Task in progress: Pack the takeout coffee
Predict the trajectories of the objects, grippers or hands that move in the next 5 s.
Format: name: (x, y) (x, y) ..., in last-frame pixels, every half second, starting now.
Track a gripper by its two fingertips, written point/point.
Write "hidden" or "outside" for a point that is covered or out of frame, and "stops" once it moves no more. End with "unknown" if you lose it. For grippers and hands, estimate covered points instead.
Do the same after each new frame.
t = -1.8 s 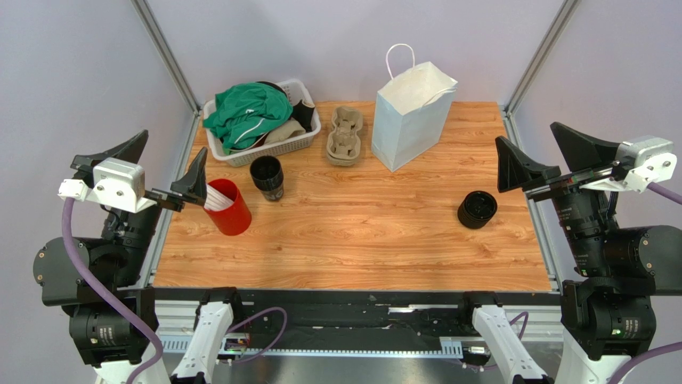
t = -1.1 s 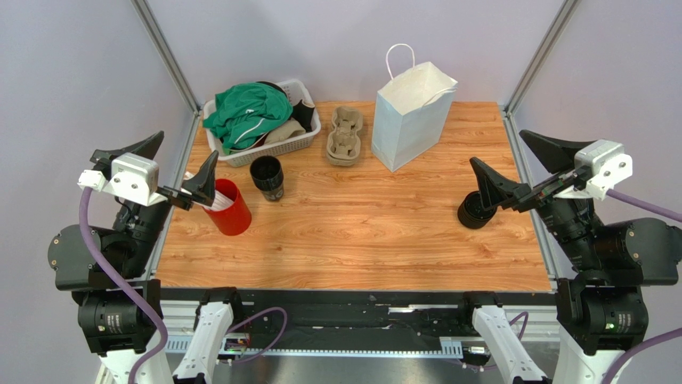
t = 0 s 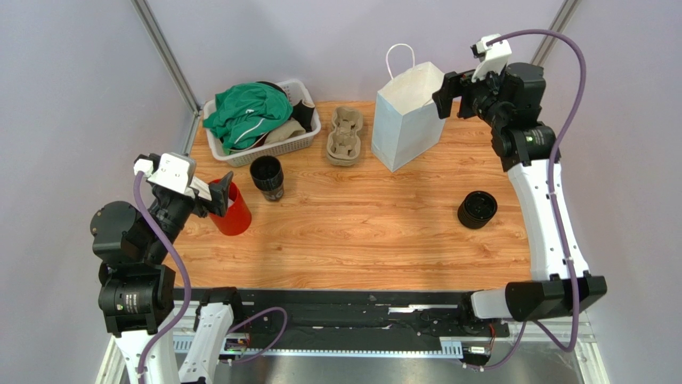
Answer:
light blue paper bag: (411, 117) (411, 117) (411, 117) (411, 117) (415, 157) (403, 188) (389, 185) (386, 172) (377, 188) (376, 190) (370, 228)
robot's left gripper: (188, 153)/(230, 169) (196, 159)/(236, 175) (203, 162)/(241, 179) (205, 163)/(242, 179) (206, 162)/(243, 178) (209, 164)/(245, 180) stops
robot's right gripper: (435, 94)/(467, 86) (437, 101)/(468, 81) (440, 100)/(466, 76) (440, 91)/(442, 89) (438, 102)/(440, 101) (411, 142)/(412, 141) (400, 125)/(400, 124) (379, 175)/(380, 174) (380, 172)/(380, 172) (374, 192)/(375, 191) (370, 189)/(370, 189)

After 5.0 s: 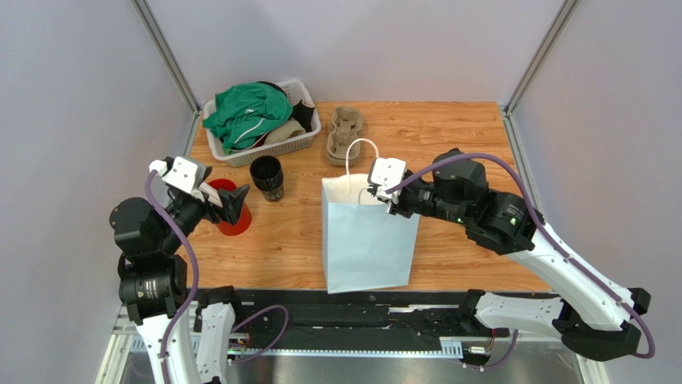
light blue paper bag: (370, 231) (357, 222) (314, 214) (296, 214) stops
brown pulp cup carrier: (345, 134) (345, 134) (345, 134) (345, 134) (345, 134) (345, 134) (345, 134) (345, 134) (346, 135) (347, 136) (365, 137)
brown pulp cup carrier: (345, 138) (345, 138) (345, 138) (345, 138) (345, 138) (345, 138) (345, 138) (345, 138) (346, 139) (347, 140) (365, 140)
robot's left gripper: (212, 167)/(247, 183) (213, 167)/(247, 183) (212, 168)/(247, 184) (213, 168)/(248, 184) (212, 168)/(247, 184) (199, 163)/(237, 182) (198, 173)/(235, 190) stops
robot's right gripper: (368, 190)/(369, 189) (346, 168)/(346, 167) (321, 190)/(321, 189) (304, 210)/(312, 179) (338, 160)/(360, 119) (356, 97)/(379, 70) (351, 107)/(375, 93) (349, 128)/(370, 122) (349, 145)/(367, 143) (354, 152)/(362, 152) (366, 158)/(373, 158)

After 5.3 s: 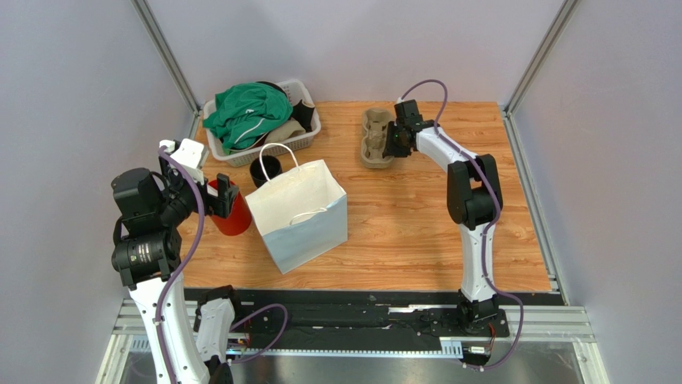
brown pulp cup carrier: (377, 137) (420, 130) (453, 131) stops
brown pulp cup carrier: (377, 140) (420, 133) (453, 135) stops
robot's right gripper: (387, 153)/(392, 154) (431, 143)/(436, 146) (453, 146)/(465, 153) (462, 120)/(481, 126) (453, 129)/(471, 125) (448, 139)/(464, 134) (447, 133)/(463, 126) (448, 123)/(464, 116) (449, 129)/(464, 121) (447, 135)/(459, 128) (449, 132)/(455, 129)

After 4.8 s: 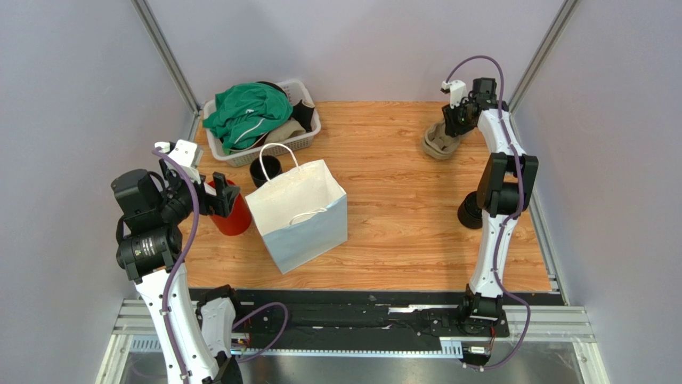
robot's left gripper: (206, 177)/(238, 186) (205, 177)/(237, 186) (205, 178)/(238, 187) (205, 178)/(238, 187) (205, 178)/(238, 187) (206, 178)/(238, 187) (206, 179)/(238, 187) (205, 179)/(238, 187) (205, 179)/(238, 188) (205, 178)/(237, 187) (196, 162)/(230, 171)
robot's right gripper: (449, 133)/(455, 130) (452, 128)/(457, 126) (450, 129)/(462, 124) (449, 133)/(460, 129) (452, 130)/(455, 129) (456, 120)/(458, 119) (446, 134)/(449, 133) (441, 131)/(454, 126) (435, 143)/(448, 136) (440, 141)/(445, 138) (444, 131)/(447, 129)

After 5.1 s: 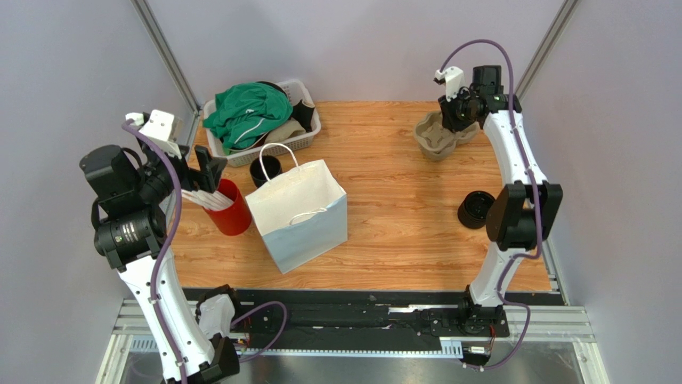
light blue paper bag: (297, 217) (297, 217) (297, 217) (297, 217) (302, 208) (342, 158) (362, 180) (371, 179) stops
brown pulp cup carrier: (445, 125) (439, 124) (434, 136) (428, 147) (423, 153) (425, 142) (400, 150) (397, 171) (388, 168) stops
robot's left gripper: (190, 148)/(225, 158) (234, 98)/(261, 116) (265, 119)/(279, 144) (273, 146)/(284, 164) (297, 149)/(297, 149) (339, 113)/(339, 113) (374, 123)/(374, 123) (373, 125)/(373, 125) stops
robot's right gripper: (444, 125)/(447, 123) (438, 119)/(442, 116) (437, 133)/(442, 130) (427, 145)/(431, 141) (419, 155)/(423, 151) (422, 143)/(426, 139) (398, 147)/(402, 142) (389, 176)/(392, 171) (384, 172)/(387, 169) (392, 163)/(394, 160) (391, 166)/(393, 164)

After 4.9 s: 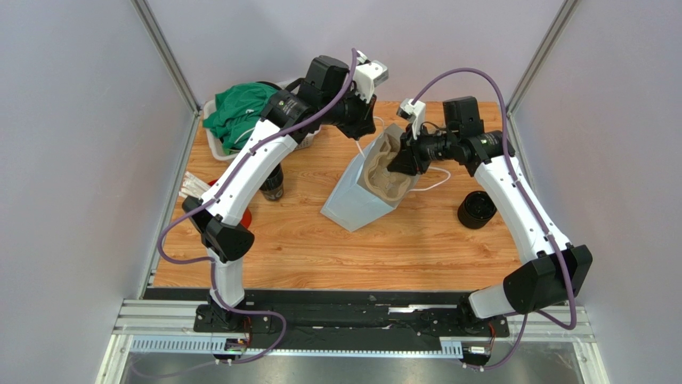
light blue paper bag: (369, 178) (369, 176) (369, 173) (367, 171) (369, 167) stops
brown pulp cup carrier: (389, 165) (389, 163) (385, 160) (376, 159) (374, 159) (375, 161) (374, 163) (374, 167) stops
robot's left gripper: (375, 130)/(375, 130) (374, 129)/(374, 129) (365, 126)/(365, 126) (341, 132)/(341, 132) (340, 124)/(340, 124) (340, 129)/(340, 129) (333, 130)/(333, 130) (334, 130)/(334, 130) (336, 131)/(336, 131) stops
robot's right gripper: (389, 167)/(391, 164) (391, 162)/(393, 159) (386, 160)/(388, 157) (375, 157)/(377, 153) (375, 158)/(378, 155) (377, 161)/(380, 158) (379, 162)/(382, 158) (377, 164)/(381, 158) (373, 166)/(384, 154) (371, 145)/(387, 125) (406, 125)/(429, 96)

